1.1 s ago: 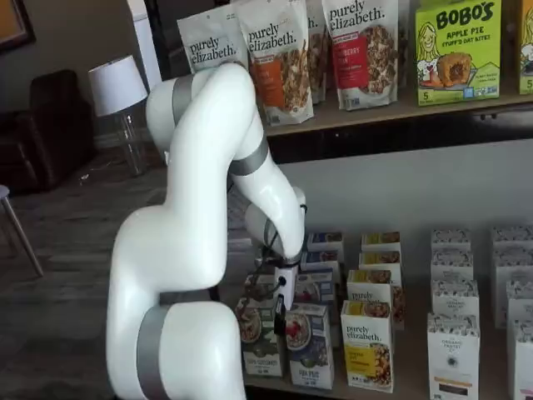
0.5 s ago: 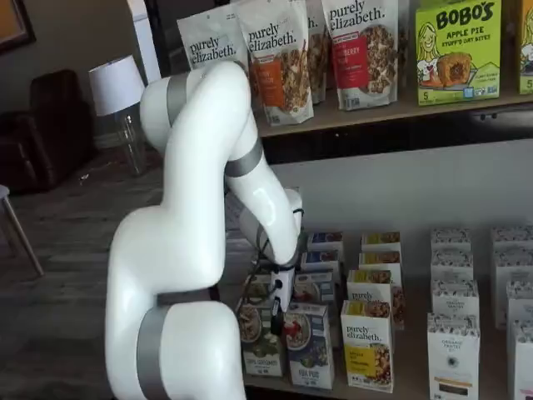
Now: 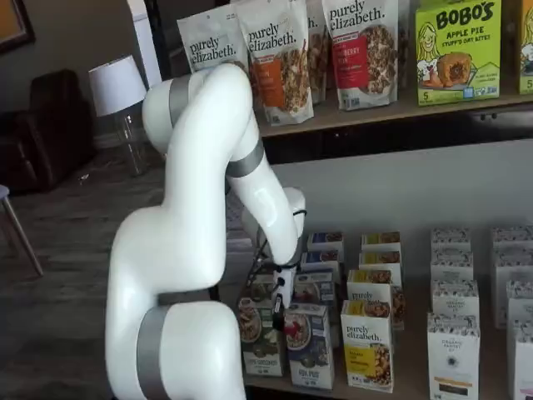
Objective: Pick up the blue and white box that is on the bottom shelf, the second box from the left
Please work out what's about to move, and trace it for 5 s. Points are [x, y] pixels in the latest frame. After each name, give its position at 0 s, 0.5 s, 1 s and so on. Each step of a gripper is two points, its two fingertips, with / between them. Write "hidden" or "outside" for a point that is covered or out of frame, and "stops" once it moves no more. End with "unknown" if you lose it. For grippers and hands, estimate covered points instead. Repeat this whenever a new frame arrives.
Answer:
gripper: [278, 328]/[285, 300] [281, 321]/[288, 293] [288, 320]/[294, 293] [293, 321]/[299, 295] [297, 324]/[303, 297] [297, 329]/[303, 304] [298, 334]/[303, 309] [298, 332]/[302, 313] stops

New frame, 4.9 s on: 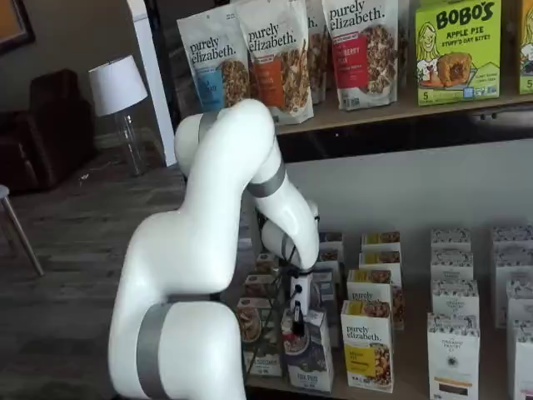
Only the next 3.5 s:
blue and white cereal box: [307, 351] [301, 351] [295, 352] [289, 351] [284, 349] [276, 342] [263, 324] [249, 304]
gripper: [299, 330]/[302, 317] [294, 331]/[297, 317] [286, 331]/[289, 317] [276, 329]/[280, 315] [271, 328]/[275, 313] [263, 317]/[268, 303] [251, 298]/[257, 285] [237, 272]/[244, 259]

